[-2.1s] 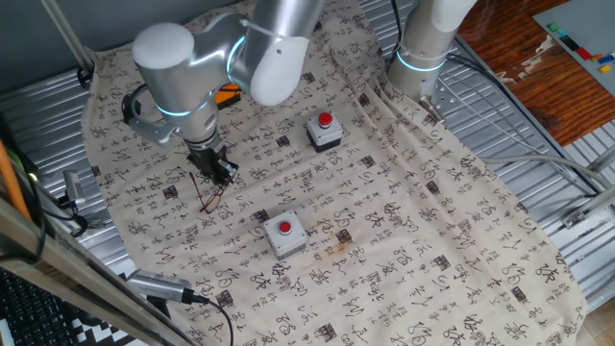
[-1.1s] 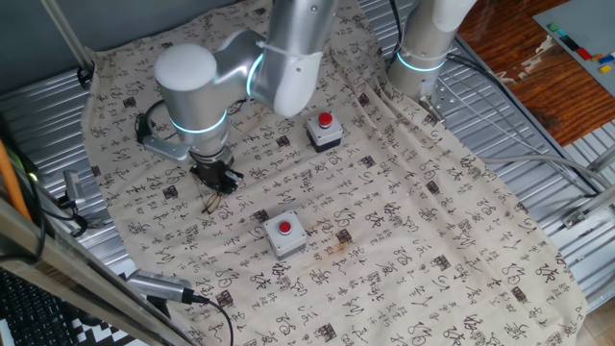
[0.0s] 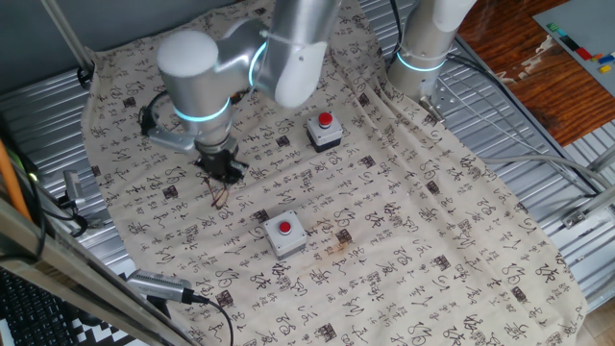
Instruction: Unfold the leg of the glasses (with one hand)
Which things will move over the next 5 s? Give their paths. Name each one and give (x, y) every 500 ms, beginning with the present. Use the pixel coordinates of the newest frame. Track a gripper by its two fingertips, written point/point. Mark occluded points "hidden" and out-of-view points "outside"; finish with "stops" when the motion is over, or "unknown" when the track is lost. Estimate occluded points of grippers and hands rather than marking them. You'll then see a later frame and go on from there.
gripper: (230, 184)/(229, 184) (235, 175)/(234, 175) (235, 172)/(235, 172) (232, 174)/(232, 174) (232, 175)/(231, 175) (235, 176)/(227, 175) (232, 177)/(225, 176) (231, 170)/(224, 169) (231, 163)/(224, 162) (226, 156)/(226, 156) (223, 166)/(223, 166)

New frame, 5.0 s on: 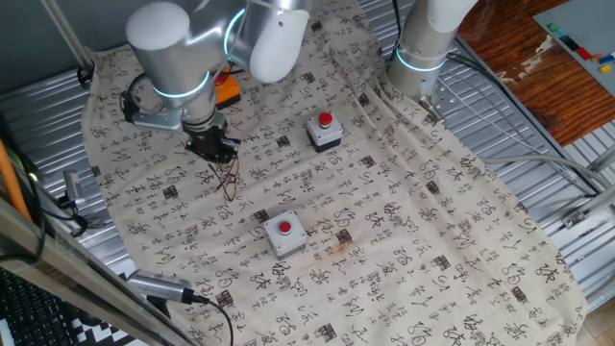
gripper: (223, 166)/(223, 166) (220, 170)/(220, 170) (219, 177)/(219, 177) (220, 182)/(220, 182) (221, 178)/(221, 178) (225, 169)/(224, 169) (232, 174)/(219, 172) (232, 179)/(222, 178) stops

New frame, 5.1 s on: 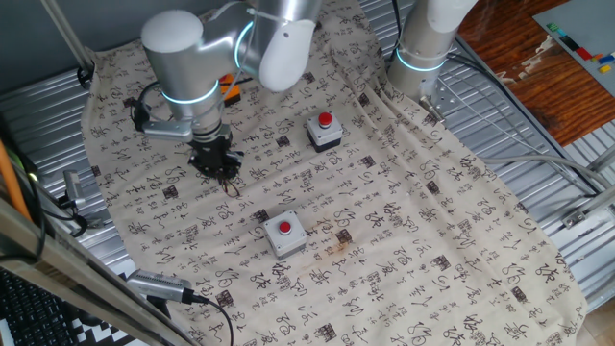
gripper: (229, 183)/(221, 182) (224, 180)/(223, 179) (225, 175)/(224, 175) (225, 170)/(224, 170) (224, 171)/(224, 171) (230, 170)/(220, 169) (234, 164)/(219, 163) (238, 158)/(222, 157) (237, 155)/(235, 154) (237, 168)/(237, 168) (238, 188)/(238, 188)

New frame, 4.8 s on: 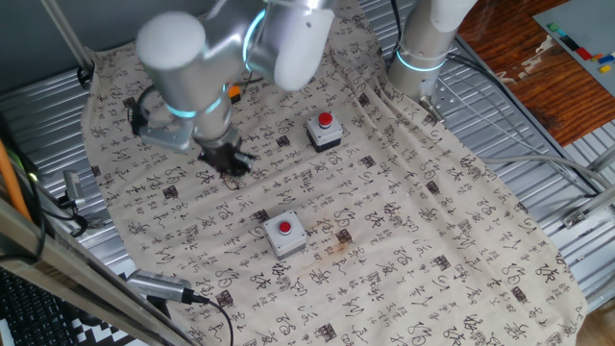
gripper: (237, 179)/(237, 179) (238, 187)/(238, 187) (236, 191)/(236, 191) (229, 199)/(229, 199) (228, 198)/(228, 198) (229, 196)/(229, 196) (230, 192)/(230, 192) (227, 186)/(227, 186) (225, 183)/(225, 183) (223, 180)/(223, 180) (222, 177)/(222, 177)

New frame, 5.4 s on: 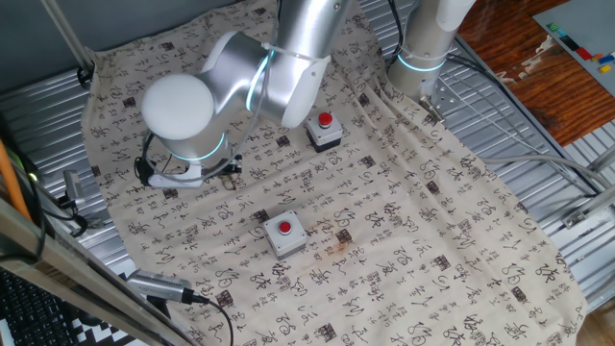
gripper: (220, 173)/(220, 173) (220, 168)/(220, 168) (219, 163)/(219, 163) (218, 157)/(218, 157) (218, 152)/(218, 152) (219, 154)/(219, 154) (217, 162)/(217, 162) (217, 150)/(217, 150) (217, 138)/(217, 138) (213, 141)/(213, 141) (209, 147)/(209, 147)

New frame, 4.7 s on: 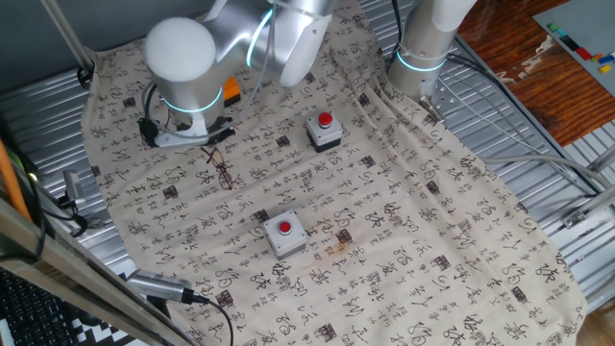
gripper: (211, 144)/(211, 144) (207, 151)/(207, 151) (208, 147)/(208, 147) (208, 138)/(208, 138) (205, 144)/(205, 144) (205, 147)/(205, 147) (206, 151)/(206, 151) (207, 159)/(207, 159) (208, 161)/(208, 161) (209, 157)/(209, 157) (209, 152)/(209, 152)

